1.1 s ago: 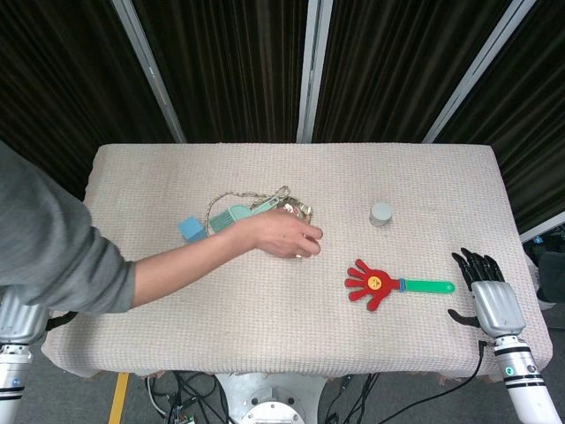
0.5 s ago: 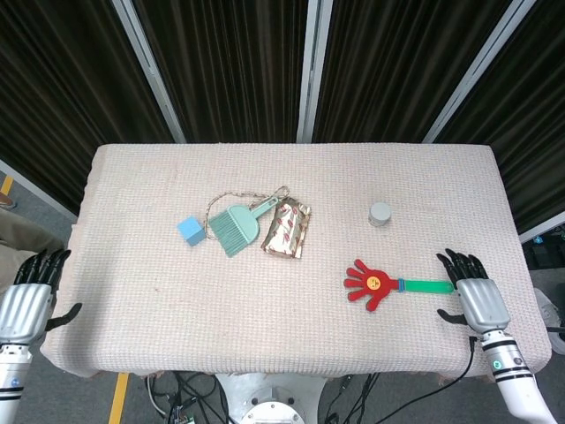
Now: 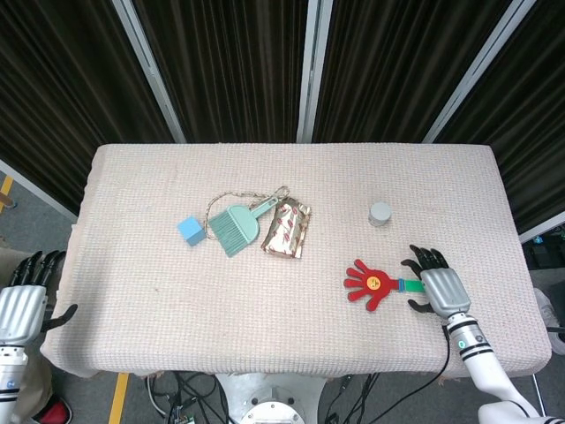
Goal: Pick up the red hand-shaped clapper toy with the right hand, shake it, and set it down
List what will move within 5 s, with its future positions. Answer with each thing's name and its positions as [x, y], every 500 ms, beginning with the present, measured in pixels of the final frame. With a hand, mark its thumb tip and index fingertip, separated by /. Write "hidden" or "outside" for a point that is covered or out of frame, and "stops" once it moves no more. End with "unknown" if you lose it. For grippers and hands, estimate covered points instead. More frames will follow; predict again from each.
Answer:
red hand-shaped clapper toy: [393, 285] [393, 285] [392, 285] [391, 282] [392, 275] [394, 259] [392, 251] [389, 241] [384, 252] [387, 249] [377, 239]
right robot hand: [409, 300]/[402, 263] [396, 295]/[390, 269] [392, 291]/[387, 273] [393, 286]/[389, 274] [394, 279]/[390, 266] [395, 265]/[393, 251] [397, 261]/[398, 247] [394, 252]/[397, 238] [388, 260]/[389, 247] [388, 258]/[389, 246] [383, 254]/[383, 240]

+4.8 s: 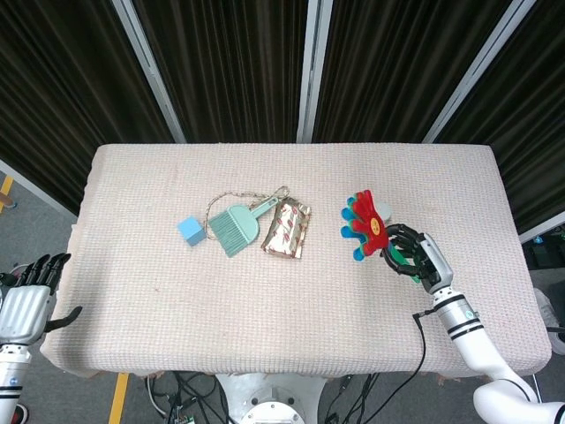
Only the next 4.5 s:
red hand-shaped clapper toy: [380, 235] [373, 245] [368, 262] [373, 249] [395, 223] [375, 268] [389, 267] [393, 255] [396, 269] [393, 282]
right robot hand: [384, 248]/[387, 235] [381, 262]/[379, 248] [376, 271]/[373, 258] [379, 258]/[379, 246] [399, 249]/[402, 232] [382, 271]/[378, 259] [390, 270]/[388, 259] [398, 262]/[398, 250] [396, 275]/[394, 262] [395, 286]/[390, 246]

